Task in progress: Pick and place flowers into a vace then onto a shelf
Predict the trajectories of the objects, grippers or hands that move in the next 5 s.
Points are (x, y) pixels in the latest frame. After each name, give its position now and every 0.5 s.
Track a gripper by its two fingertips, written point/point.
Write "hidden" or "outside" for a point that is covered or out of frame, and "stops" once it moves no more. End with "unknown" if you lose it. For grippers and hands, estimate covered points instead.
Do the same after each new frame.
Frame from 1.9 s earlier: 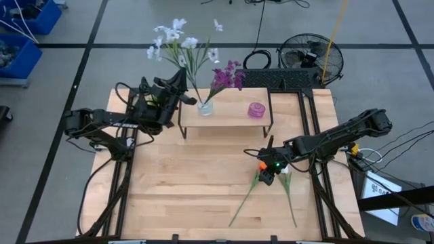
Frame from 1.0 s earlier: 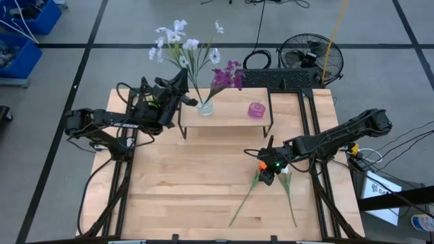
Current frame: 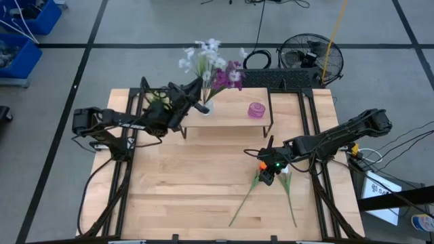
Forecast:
white tulip: (288, 186) (288, 186) (288, 186) (288, 186) (288, 186) (288, 186) (289, 184) (293, 164) (299, 117) (296, 88) (278, 88)
robot's left gripper: (201, 78)/(203, 79) (198, 77)/(200, 79) (196, 84)/(198, 86) (203, 116)/(204, 119) (207, 126)/(208, 129) (207, 125)/(208, 127) (207, 125)/(208, 127) (207, 125)/(208, 127) (207, 123)/(208, 126) (207, 117)/(208, 120) (207, 116)/(208, 118)
robot's right gripper: (259, 180)/(263, 175) (259, 180)/(263, 175) (259, 180)/(263, 175) (261, 184)/(264, 179) (286, 196)/(291, 193) (284, 181)/(290, 178) (289, 179)/(291, 177) (272, 180)/(272, 180) (283, 119)/(283, 119) (299, 86)/(299, 85) (277, 84)/(277, 84)

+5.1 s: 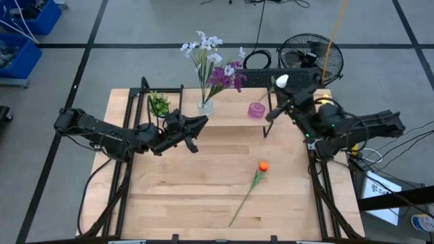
white tulip: (274, 87) (272, 87) (277, 84) (277, 88) (276, 92) (276, 94) (276, 94) (267, 94) (266, 98) (275, 103) (277, 105)
robot's right gripper: (275, 83)/(275, 83) (272, 83)/(272, 83) (277, 81)/(277, 81) (279, 86)/(279, 86) (276, 89)/(277, 89) (275, 91)/(276, 90) (272, 91)/(279, 88) (259, 92)/(267, 87) (257, 92)/(265, 88) (264, 92)/(272, 86) (278, 119)/(281, 108)

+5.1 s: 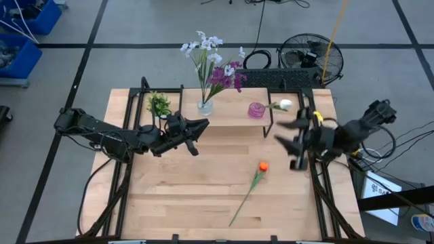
orange tulip: (254, 184) (254, 184) (253, 184) (253, 184) (253, 185) (248, 186) (247, 186) (246, 185) (245, 183) stops
robot's left gripper: (208, 119)/(209, 122) (208, 120)/(210, 122) (208, 120)/(209, 122) (208, 120)/(209, 122) (208, 117)/(209, 119) (214, 133)/(215, 135) (221, 167)/(221, 169) (230, 177)/(232, 181) (249, 183)/(250, 188) (238, 178)/(241, 183) (242, 177)/(245, 181)
robot's right gripper: (275, 134)/(277, 123) (269, 183)/(270, 178) (265, 166)/(269, 166) (263, 166)/(266, 166) (265, 164)/(268, 165) (259, 165)/(259, 165) (257, 163)/(257, 163) (257, 163)/(257, 163) (255, 158)/(255, 158) stops

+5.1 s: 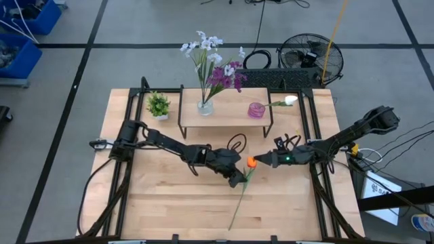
orange tulip: (245, 182) (250, 179) (251, 178) (250, 179) (243, 122) (238, 89) (239, 87) (240, 88) (241, 91) (245, 94) (245, 92)
robot's left gripper: (244, 177)/(247, 181) (252, 172)/(253, 174) (254, 165)/(254, 165) (253, 177)/(253, 177) (245, 119)/(245, 119) (240, 86)/(241, 86) (242, 84)/(242, 84) (242, 87)/(242, 88) (244, 91)/(245, 92) (247, 98)/(248, 99) (245, 91)/(249, 99)

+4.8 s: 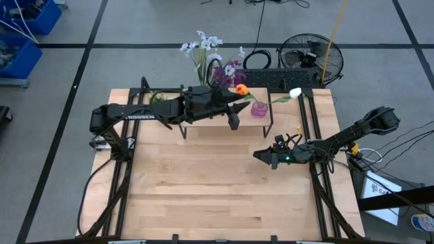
orange tulip: (246, 94) (244, 90) (242, 86) stops
robot's left gripper: (246, 95)/(249, 101) (235, 85)/(240, 94) (197, 75)/(201, 86) (144, 86)/(145, 96) (137, 103)/(137, 113) (151, 122)/(149, 131) (151, 126)/(149, 136) (159, 139)/(155, 149) (164, 142)/(161, 151) stops
robot's right gripper: (253, 154)/(254, 152) (254, 151)/(254, 150) (288, 134)/(281, 132) (301, 131)/(295, 127) (288, 129)/(287, 123) (283, 139)/(282, 133) (287, 141)/(285, 135) (284, 144)/(282, 138) stops

